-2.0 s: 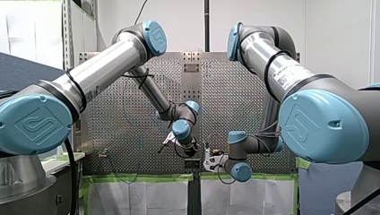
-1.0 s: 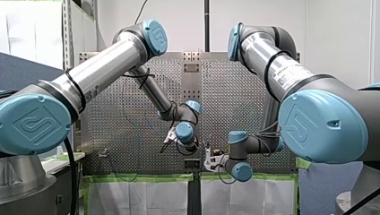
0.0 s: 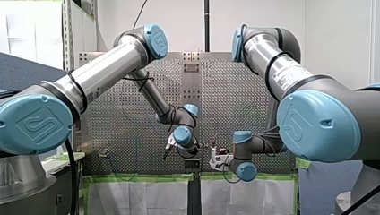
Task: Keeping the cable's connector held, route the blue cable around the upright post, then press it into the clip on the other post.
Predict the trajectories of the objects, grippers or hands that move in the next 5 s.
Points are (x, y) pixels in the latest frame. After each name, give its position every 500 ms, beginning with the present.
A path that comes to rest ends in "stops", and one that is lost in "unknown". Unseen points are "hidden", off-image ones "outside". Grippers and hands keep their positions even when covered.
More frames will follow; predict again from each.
robot's right gripper: (225, 155) (227, 154) (228, 154) (228, 152) (232, 153) (237, 153) (238, 152) (238, 151) (238, 150) (240, 148) (241, 146)

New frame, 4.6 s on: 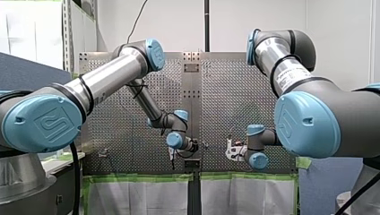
robot's left gripper: (197, 147) (195, 146) (194, 145) (195, 146) (194, 146) (197, 150) (202, 145) (204, 145) (204, 144) (203, 134) (196, 126)

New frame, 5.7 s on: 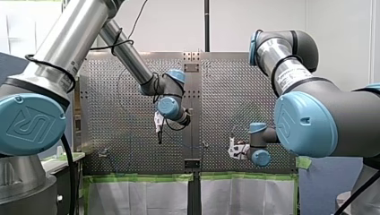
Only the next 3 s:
robot's left gripper: (188, 119) (182, 115) (174, 114) (169, 113) stops

